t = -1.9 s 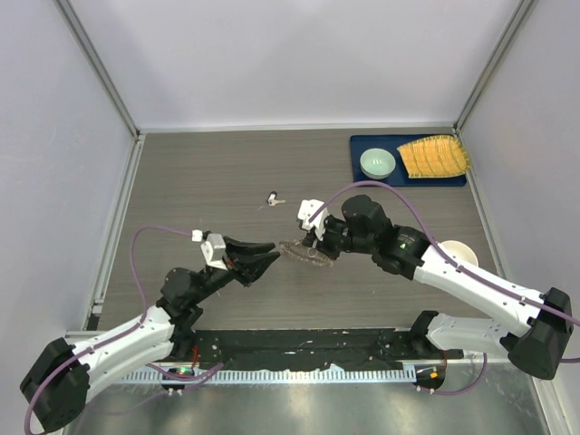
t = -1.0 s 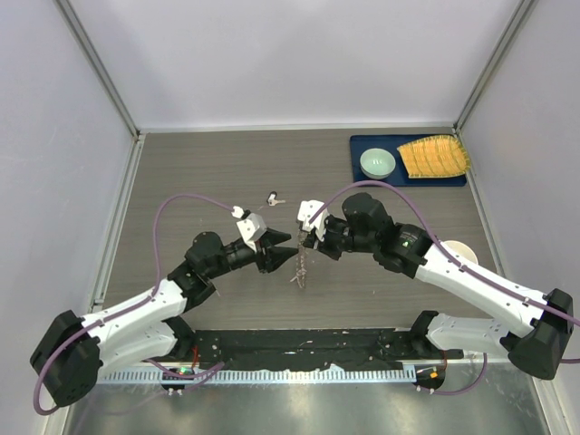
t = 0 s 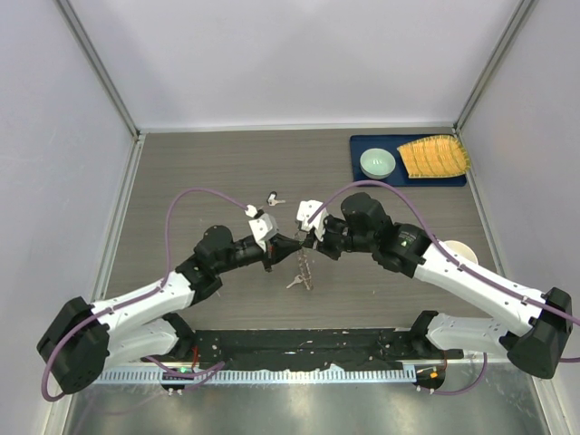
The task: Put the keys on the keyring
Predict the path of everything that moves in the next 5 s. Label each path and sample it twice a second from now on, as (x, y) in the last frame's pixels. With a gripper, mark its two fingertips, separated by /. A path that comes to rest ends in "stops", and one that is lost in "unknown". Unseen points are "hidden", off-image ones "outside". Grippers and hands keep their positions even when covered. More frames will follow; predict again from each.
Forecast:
large metal keyring disc with small rings: (304, 262) (294, 260) (290, 259) (286, 258) (269, 254) (252, 252) (244, 259) (242, 267) (251, 268) (257, 269) (258, 272)
key with green tag: hidden (304, 240) (300, 242) (296, 243) (270, 246) (248, 249) (239, 256) (236, 262) (241, 260) hidden (279, 247)
plain silver key: (295, 282) (291, 279) (291, 278) (290, 278) (275, 274) (259, 271) (251, 276) (247, 282) (248, 285) (244, 291) (241, 296)
robot's left gripper: (301, 244)/(301, 244) (290, 243)/(290, 243) (289, 241)/(289, 241) (288, 239)/(288, 239) (260, 234)/(260, 234) (243, 237)/(243, 237) (231, 244)/(231, 244) (230, 254)/(230, 254) (243, 251)/(244, 251) (257, 241)/(258, 242) (255, 227)/(273, 236)
robot's right gripper: (305, 242)/(305, 242) (307, 238)/(307, 238) (304, 245)/(304, 244) (302, 244)/(302, 244) (309, 239)/(315, 229) (311, 229)/(339, 209) (313, 222)/(344, 210) (313, 221)/(344, 214) (323, 211)/(356, 204) (331, 209)/(365, 200) (323, 218)/(356, 206)

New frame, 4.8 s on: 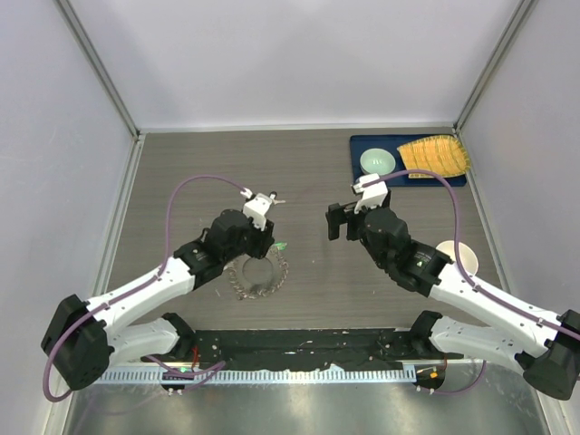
large metal keyring disc with small rings: (258, 272) (258, 272) (258, 272) (258, 272) (271, 270) (286, 272) (290, 275) (290, 275) (291, 273) (293, 269) (297, 275)
key with green tag: (279, 247) (279, 247) (279, 247) (279, 247) hidden (323, 263) (323, 263) (323, 263) (320, 260) (316, 257) hidden
plain silver key: (241, 296) (241, 296) (241, 296) (241, 296) (248, 292) (256, 290) (259, 292) (259, 292) (261, 292) stops
robot's left gripper: (263, 233)/(273, 239) (226, 230)/(257, 233) (219, 258)/(241, 252) (222, 269)/(234, 261) (237, 263)/(238, 262) (268, 255)/(271, 255) (267, 256)/(273, 256) (266, 263)/(273, 263) (269, 261)/(269, 261) (267, 261)/(268, 261) (275, 266)/(275, 266)
robot's right gripper: (329, 213)/(362, 203) (306, 236)/(333, 219) (296, 245)/(320, 227) (295, 244)/(318, 227) (299, 247)/(322, 229) (305, 246)/(330, 229) (307, 246)/(331, 230) (307, 246)/(331, 230) (308, 247)/(332, 230) (302, 251)/(326, 234) (306, 265)/(323, 254)

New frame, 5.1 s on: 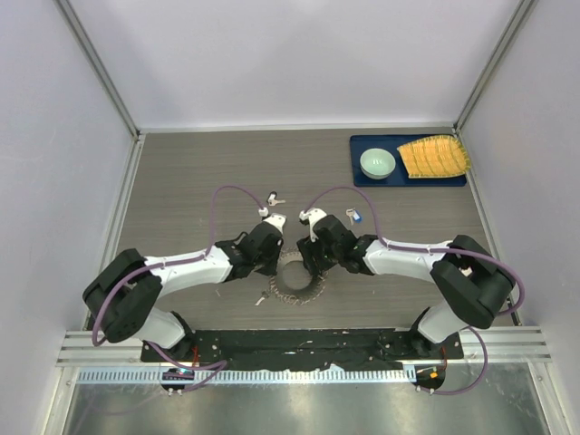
large metal keyring disc with small rings: (297, 276) (295, 272) (295, 272) (295, 272) (295, 273) (287, 257) (281, 247) (290, 263) (298, 272) (293, 279) (288, 284)
key with green tag: hidden hidden hidden hidden hidden hidden (300, 272) (296, 297) (319, 296) (308, 303) (302, 309)
plain silver key: (262, 297) (263, 296) (263, 296) (263, 296) (263, 296) (284, 282) (304, 268) hidden hidden hidden hidden
robot's left gripper: (274, 265)/(275, 265) (267, 250)/(282, 253) (262, 244)/(275, 244) (271, 248)/(276, 247) (274, 250)/(275, 250) (273, 242)/(273, 242) (279, 228)/(279, 228) (291, 243)/(291, 243) (297, 250)/(297, 250) (297, 254)/(297, 254) (295, 256)/(295, 256)
robot's right gripper: (306, 266)/(322, 256) (314, 270)/(332, 260) (310, 256)/(328, 246) (310, 257)/(328, 246) (309, 256)/(328, 246) (311, 252)/(329, 240) (306, 241)/(322, 223) (297, 249)/(304, 235) (297, 255)/(299, 246) (296, 260)/(297, 254) (295, 262)/(295, 258)

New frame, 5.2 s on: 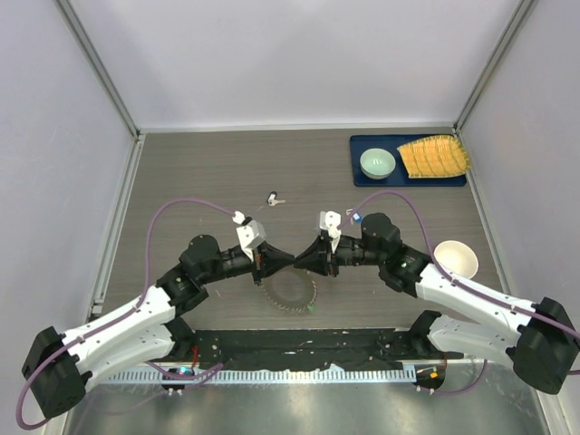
large metal keyring disc with small rings: (289, 286) (316, 285) (323, 281) (324, 281) (324, 281) (324, 281) (324, 281) (320, 280) (315, 279) (296, 266) (289, 281)
key with green tag: (310, 308) (343, 310) (346, 307) (346, 307) (346, 307) (346, 307) (346, 307) (344, 305) (341, 303) (293, 298) (277, 313)
robot's left gripper: (295, 258)/(295, 258) (297, 244)/(298, 246) (290, 244)/(304, 255) (292, 255)/(307, 257) (299, 259)/(307, 260) (299, 260)/(310, 260) (304, 259)/(312, 259) (307, 258)/(307, 258) (297, 260)/(297, 260) (302, 239)/(302, 239) (299, 257)/(299, 258)
robot's right gripper: (295, 264)/(295, 260) (306, 255)/(306, 255) (324, 250)/(337, 242) (338, 262)/(354, 259) (342, 258)/(358, 256) (343, 258)/(358, 256) (342, 258)/(358, 256) (342, 257)/(357, 255) (333, 272)/(347, 269) (307, 301)/(318, 296) (320, 253)/(330, 245)

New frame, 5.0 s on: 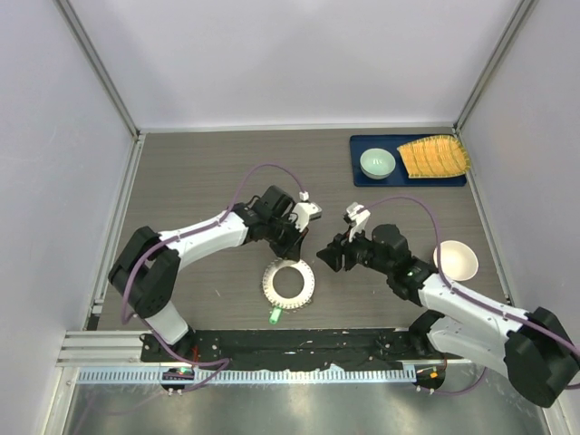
large metal keyring disc with small rings: (288, 283) (285, 291) (285, 294) (283, 294) (286, 290) (290, 289) (289, 288) (290, 290) (297, 277) (301, 273) (300, 271)
key with green tag: (275, 314) (271, 321) (270, 321) (268, 321) (272, 315) (274, 309) (273, 308) (273, 307) (298, 289) (312, 281) (303, 283)
robot's left gripper: (299, 259)/(299, 259) (295, 269)/(295, 269) (296, 274)/(296, 274) (294, 274)/(294, 274) (296, 272)/(296, 272) (299, 273)/(299, 273) (297, 273)/(297, 273) (296, 269)/(297, 273) (284, 256)/(291, 268) (289, 248)/(295, 260) (291, 246)/(296, 260)
robot's right gripper: (318, 254)/(327, 246) (304, 267)/(308, 256) (300, 271)/(301, 263) (298, 271)/(298, 264) (295, 274)/(295, 265) (298, 274)/(298, 267) (299, 276)/(299, 267) (299, 271)/(299, 271) (299, 263)/(299, 263) (298, 255)/(298, 255) (300, 256)/(300, 256)

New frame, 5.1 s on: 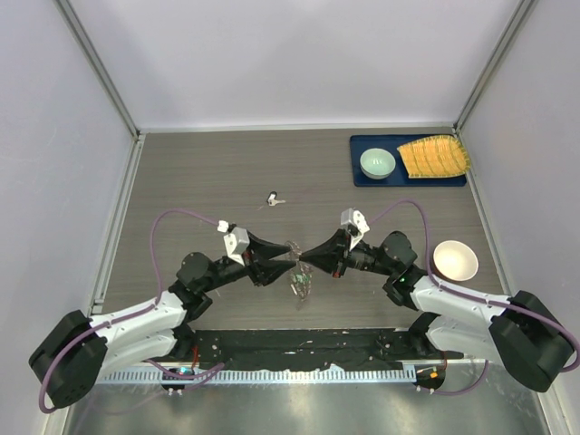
large metal keyring disc with small rings: (299, 270) (299, 270) (301, 271) (297, 273) (288, 280) (281, 281) stops
key with green tag: (298, 284) (309, 279) (309, 280) (308, 281) (317, 279) (318, 275) stops
robot's left gripper: (290, 248)/(295, 261) (294, 254)/(296, 258) (298, 257)/(298, 259) (299, 257)/(299, 257) (286, 243)/(286, 243) (231, 240)/(255, 243) (186, 234)/(220, 231) (195, 241)/(223, 234) (248, 260)/(259, 258) (260, 257)/(268, 255) (261, 260)/(268, 258)
robot's right gripper: (300, 256)/(300, 256) (301, 255)/(301, 255) (301, 255)/(301, 255) (301, 256)/(301, 254) (310, 251)/(320, 239) (290, 262)/(302, 251) (271, 257)/(283, 250) (278, 252)/(289, 247) (333, 232)/(345, 231) stops

